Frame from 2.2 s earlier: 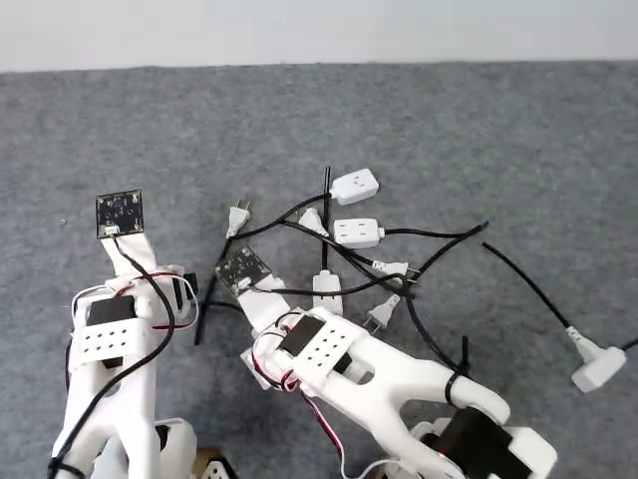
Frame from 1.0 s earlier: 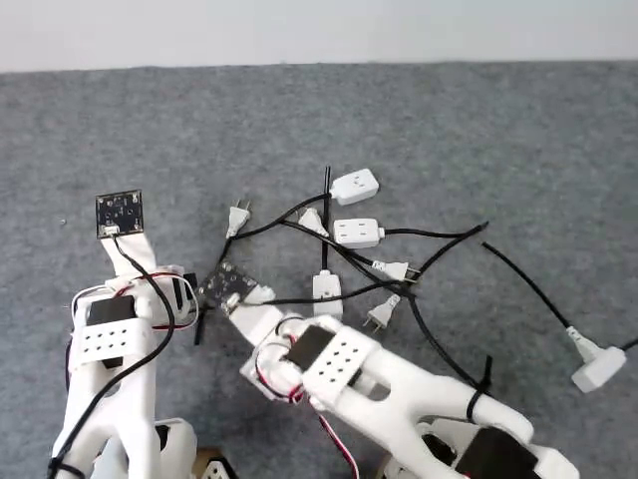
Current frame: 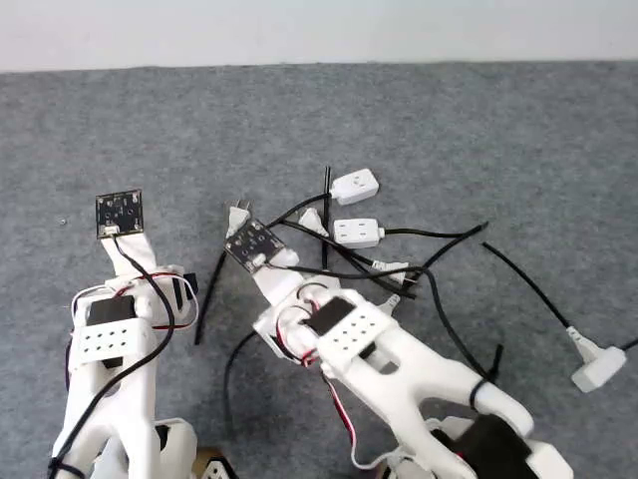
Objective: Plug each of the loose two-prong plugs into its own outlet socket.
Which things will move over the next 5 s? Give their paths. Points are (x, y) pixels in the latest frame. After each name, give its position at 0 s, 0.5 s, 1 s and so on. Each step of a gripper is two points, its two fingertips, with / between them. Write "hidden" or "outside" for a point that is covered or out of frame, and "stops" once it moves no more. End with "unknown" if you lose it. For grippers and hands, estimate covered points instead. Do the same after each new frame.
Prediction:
white outlet socket with black cord: (283, 319) (270, 305) (257, 290) (263, 297) (272, 310) (280, 324) (280, 324) (278, 323) (266, 317) (255, 310) (238, 297)
left gripper: (179, 297)/(191, 295) (183, 293)/(195, 292) (187, 289)/(199, 289) (224, 296)/(236, 297) (248, 306)/(260, 310) (251, 316)/(262, 322) (248, 318)/(255, 327) (244, 320)/(251, 332) (239, 319)/(258, 328) (234, 319)/(264, 325) (221, 309)/(255, 313)
right gripper: (273, 335)/(304, 306) (297, 320)/(326, 298) (321, 304)/(349, 290) (360, 298)/(381, 291) (384, 293)/(399, 291) stops

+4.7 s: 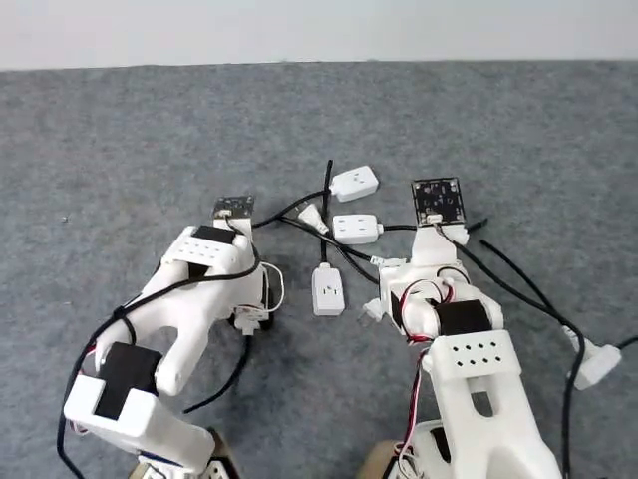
white outlet socket with black cord: (250, 307) (238, 293) (237, 283) (245, 289) (246, 307) (249, 314) stops
left gripper: (232, 318)/(266, 323) (221, 306)/(255, 309) (220, 296)/(253, 299) (225, 301)/(259, 306) (224, 319)/(259, 326) (225, 328)/(267, 340) (226, 328)/(293, 346) (224, 318)/(284, 333) (206, 310)/(227, 314) (202, 308)/(215, 310) (202, 308)/(215, 310)
right gripper: (384, 290)/(398, 288) (383, 293)/(397, 291) (382, 295)/(396, 293) (382, 295)/(396, 293) (382, 295)/(396, 293) (382, 295)/(396, 293) (382, 295)/(396, 293) (382, 296)/(396, 294) (384, 297)/(398, 299) (378, 300)/(405, 304) (376, 301)/(411, 309)

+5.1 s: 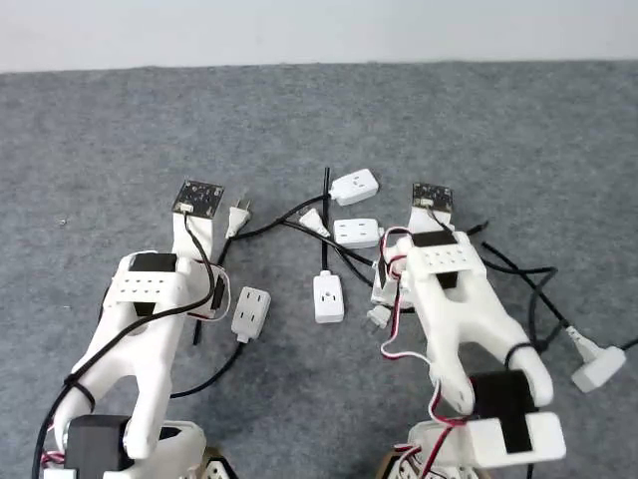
white two-prong plug with black cord: (383, 312) (383, 312) (383, 312) (383, 312) (384, 312) (389, 302) (398, 279) (356, 281) (294, 297) (285, 300) (285, 298)
left gripper: (202, 308)/(215, 310) (202, 308)/(215, 310) (202, 308)/(215, 310) (202, 308)/(215, 310) (202, 308)/(215, 310) (203, 309)/(216, 312) (204, 312)/(216, 317) (204, 317)/(215, 324) (204, 325)/(214, 333) (207, 340)/(215, 349) (205, 349)/(214, 359)
right gripper: (376, 301)/(413, 310) (374, 301)/(409, 310) (373, 301)/(406, 310) (373, 301)/(402, 310) (377, 300)/(400, 306) (379, 292)/(401, 293) (387, 272)/(409, 270) (344, 279)/(365, 270) (280, 301)/(299, 283) (273, 304)/(293, 286) (274, 300)/(295, 284)

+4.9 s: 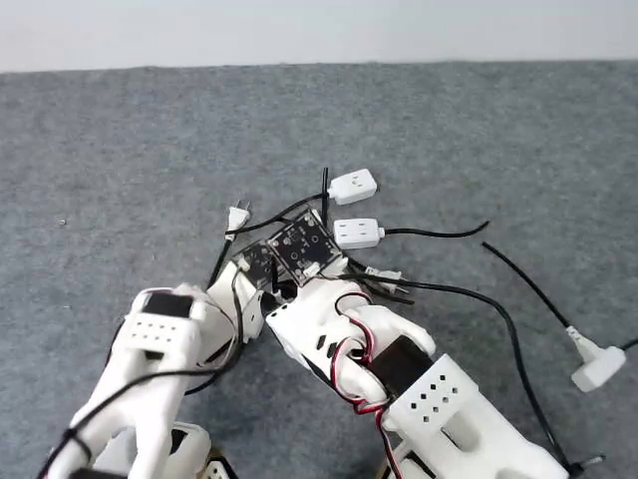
white outlet socket with black cord: (250, 313) (250, 313) (250, 313) (250, 313) (250, 313) (250, 313) (250, 314) (252, 308) (266, 284) (273, 288) (273, 288)
white two-prong plug with black cord: (279, 301) (307, 284) (333, 273) (352, 269) (352, 269) (352, 269) (352, 269) (352, 270) (352, 272) (352, 272) (339, 275)
left gripper: (203, 351)/(211, 361) (212, 341)/(223, 349) (222, 334)/(236, 342) (232, 328)/(252, 338) (233, 317)/(272, 332) (230, 308)/(280, 321) (228, 315)/(275, 328) (233, 308)/(268, 316) (249, 285)/(285, 290) (255, 292)/(292, 297) (232, 302)/(260, 306)
right gripper: (268, 304)/(289, 287) (295, 280)/(317, 270) (321, 264)/(343, 259) (341, 256)/(364, 253) (341, 257)/(364, 254) (341, 257)/(364, 254) (341, 257)/(364, 254) (341, 258)/(364, 255) (341, 261)/(364, 257) (341, 261)/(364, 257) (328, 265)/(351, 260)

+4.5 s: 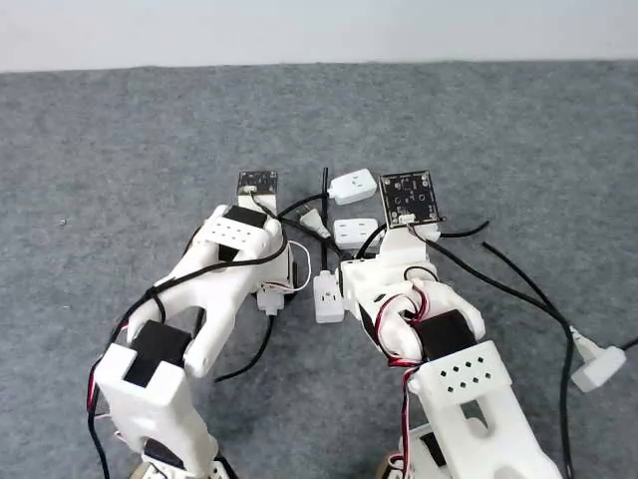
white two-prong plug with black cord: (352, 272) (339, 275) (327, 277) (297, 281) (273, 266) (270, 263) (277, 261) (283, 261) (283, 256) (276, 262) (274, 263)
left gripper: (255, 292)/(292, 297) (232, 302)/(260, 306) (209, 311)/(227, 315) (186, 308)/(200, 310) (193, 307)/(207, 309) stops
right gripper: (341, 261)/(364, 257) (328, 265)/(351, 260) (316, 269)/(339, 262) (287, 273)/(308, 264) (263, 258)/(285, 250) (260, 256)/(282, 249) (266, 255)/(288, 248) (272, 255)/(294, 248) (272, 251)/(294, 244) (265, 257)/(287, 250) (263, 258)/(285, 251)

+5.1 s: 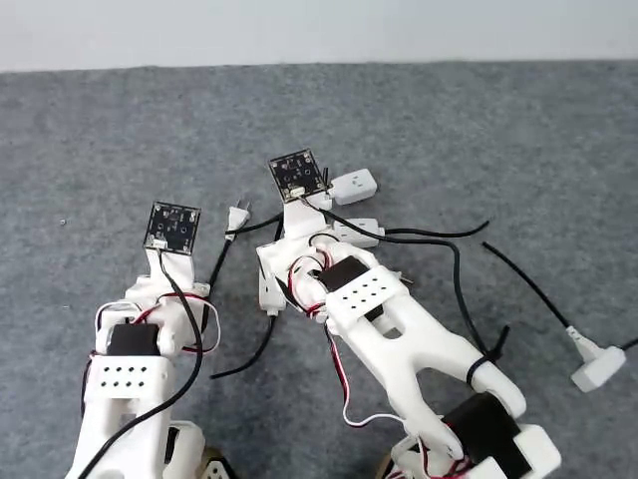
white outlet socket with black cord: (273, 288) (273, 288) (273, 288) (273, 289) (278, 294) (279, 299) (278, 301) (279, 302) (308, 298) (415, 288) hidden
white two-prong plug with black cord: (274, 263) (274, 263) (273, 263) (273, 266) (272, 272) hidden hidden (266, 279) (297, 272) (413, 261) hidden
left gripper: (193, 307)/(207, 309) (193, 307)/(207, 309) (193, 307)/(207, 309) (193, 307)/(207, 309) (193, 307)/(207, 309) (192, 307)/(206, 309) (185, 305)/(199, 307) (180, 301)/(194, 302) (178, 296)/(192, 297) (185, 300)/(199, 301) (195, 303)/(209, 304)
right gripper: (263, 258)/(285, 251) (263, 259)/(285, 251) (263, 259)/(284, 251) (263, 263)/(284, 254) (262, 272)/(283, 262) (260, 281)/(280, 268) (257, 285)/(276, 271) (257, 285)/(276, 271) (287, 276)/(307, 264) (402, 260)/(425, 257) (523, 295)/(543, 304)

